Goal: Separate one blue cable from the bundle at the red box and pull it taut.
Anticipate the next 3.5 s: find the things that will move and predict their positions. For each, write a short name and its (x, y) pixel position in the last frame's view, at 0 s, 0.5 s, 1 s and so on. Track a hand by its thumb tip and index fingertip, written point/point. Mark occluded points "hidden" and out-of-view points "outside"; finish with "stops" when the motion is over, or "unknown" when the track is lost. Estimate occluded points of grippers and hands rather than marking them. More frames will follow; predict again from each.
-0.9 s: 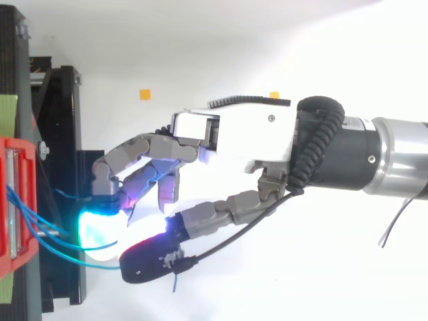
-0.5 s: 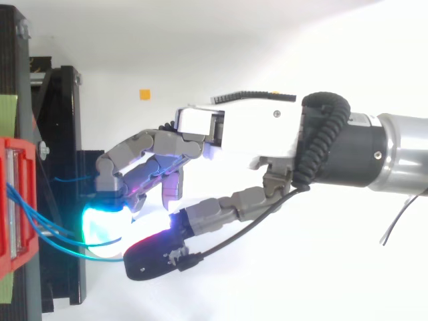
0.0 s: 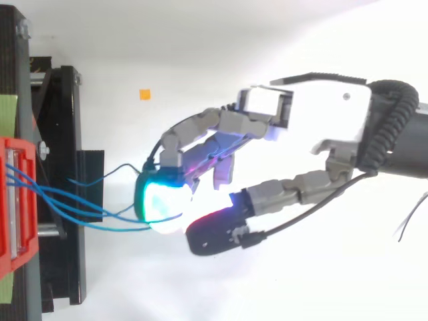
blue cable: (90, 207) (99, 191) (98, 193) (100, 194) stops
robot hand with glowing fingertips: (187, 225)/(168, 228) (198, 203)/(179, 211) (199, 201)/(176, 212) (201, 206)/(179, 216) (203, 211)/(182, 220) (205, 215)/(185, 223) stops

